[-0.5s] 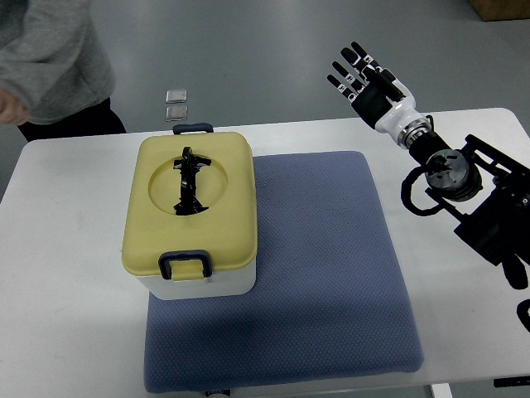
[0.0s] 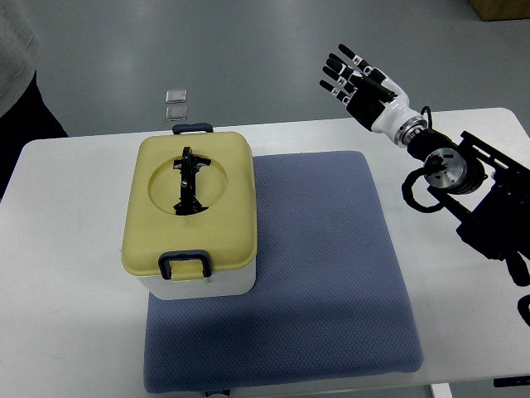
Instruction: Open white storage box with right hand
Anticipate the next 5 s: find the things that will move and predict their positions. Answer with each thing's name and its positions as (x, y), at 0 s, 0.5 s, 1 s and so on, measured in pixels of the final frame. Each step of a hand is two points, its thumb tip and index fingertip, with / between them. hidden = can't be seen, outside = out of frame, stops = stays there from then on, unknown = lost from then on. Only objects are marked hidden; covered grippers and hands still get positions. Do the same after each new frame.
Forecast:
yellow lid with black handle: (190, 201) (190, 201) (190, 201) (190, 201) (190, 201) (188, 199) (182, 170) (253, 134) (377, 154) (331, 212) (317, 233)
white storage box: (193, 221) (193, 221) (193, 221) (193, 221) (193, 221) (193, 221) (193, 221) (193, 221) (193, 221) (191, 222) (182, 222)
black and white robot hand: (353, 80)/(340, 46) (300, 110)/(267, 65) (246, 140)/(194, 83) (213, 168)/(153, 106) (201, 178)/(138, 120) (193, 173)/(146, 145) (198, 140)/(162, 131) (276, 101)/(242, 92) (392, 126)/(362, 117) (342, 192)/(312, 174) (311, 220)/(266, 171)

